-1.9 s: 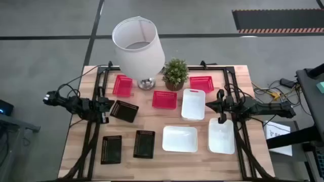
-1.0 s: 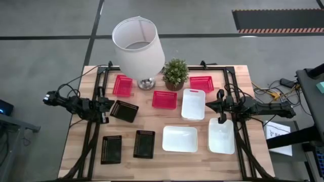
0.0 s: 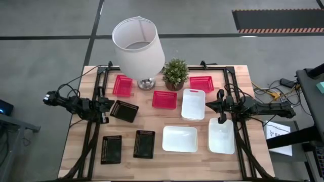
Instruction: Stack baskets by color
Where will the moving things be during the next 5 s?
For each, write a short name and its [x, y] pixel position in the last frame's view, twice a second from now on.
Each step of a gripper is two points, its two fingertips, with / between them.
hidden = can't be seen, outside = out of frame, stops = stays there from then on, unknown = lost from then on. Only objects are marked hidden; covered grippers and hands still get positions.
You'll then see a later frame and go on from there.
robot's left gripper: [117, 103]/[117, 103] [117, 103]/[117, 103] [117, 103]/[117, 103] [114, 105]/[114, 105] [115, 116]/[115, 116] [113, 114]/[113, 114] [125, 108]/[125, 108] [136, 103]/[136, 103] stops
robot's right gripper: [205, 105]/[205, 105] [205, 105]/[205, 105] [205, 105]/[205, 105] [205, 103]/[205, 103] [206, 103]/[206, 103] [208, 98]/[208, 98] [200, 98]/[200, 98] [191, 101]/[191, 101] [180, 115]/[180, 115] [191, 119]/[191, 118] [194, 121]/[194, 115]

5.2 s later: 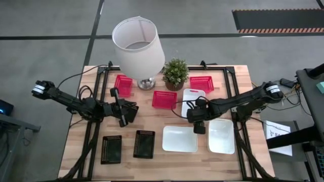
white plastic basket: [193, 105] [193, 105] [193, 104] [193, 102] [196, 103] [204, 108] [219, 123] [227, 130] [226, 132] stops
robot's right gripper: [194, 122]/[194, 116] [192, 120]/[193, 116] [193, 119]/[193, 119] [193, 117]/[193, 117] [195, 117]/[195, 117] [202, 126]/[202, 126] [218, 144]/[218, 144] [230, 152]/[230, 152] [228, 153]/[228, 153] stops

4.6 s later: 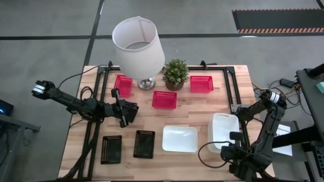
robot's right gripper: [228, 152]/[228, 152] [227, 152]/[227, 152] [227, 153]/[228, 149] [226, 156]/[227, 152] [219, 149]/[219, 149] [202, 132]/[202, 132] [183, 125]/[183, 125] [164, 120]/[164, 120] [170, 106]/[170, 106] [166, 106]/[166, 103] [164, 109]/[164, 105]

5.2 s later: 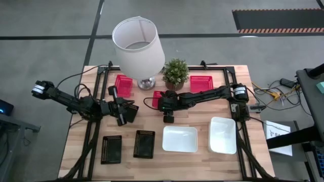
red plastic basket: [165, 100] [165, 100] [166, 100] [169, 102] [183, 99] [200, 92] [203, 84] [204, 82] stops
robot's right gripper: [164, 109]/[164, 105] [163, 108]/[163, 105] [163, 106]/[163, 106] [165, 108]/[165, 108] [183, 108]/[183, 108] [198, 100]/[198, 100] [202, 91]/[202, 91] [203, 88]/[203, 88] stops

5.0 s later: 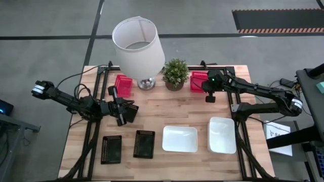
robot's left gripper: [134, 101]/[134, 101] [134, 101]/[134, 101] [134, 101]/[134, 101] [135, 102]/[135, 102] [145, 109]/[145, 109] [135, 113]/[135, 113] [134, 116]/[134, 116] [133, 112]/[137, 115] [134, 112]/[138, 114] stops
robot's right gripper: [202, 86]/[202, 86] [202, 86]/[203, 84] [202, 87]/[202, 87] [199, 89]/[199, 89] [194, 94]/[194, 94] [194, 98]/[194, 98] [194, 100]/[194, 100] stops

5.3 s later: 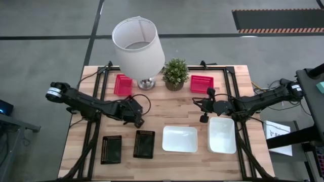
black plastic basket: [130, 108] [128, 121] [125, 132] [117, 140] [109, 148] stops
robot's left gripper: [138, 113]/[138, 113] [133, 125]/[133, 125] [123, 150]/[123, 150] [111, 163]/[111, 163] [111, 163]/[111, 163] [112, 164]/[112, 164] [113, 162]/[113, 162] [110, 161]/[110, 164] [112, 162]/[112, 167] [113, 163]/[113, 164] [114, 161]/[114, 161]

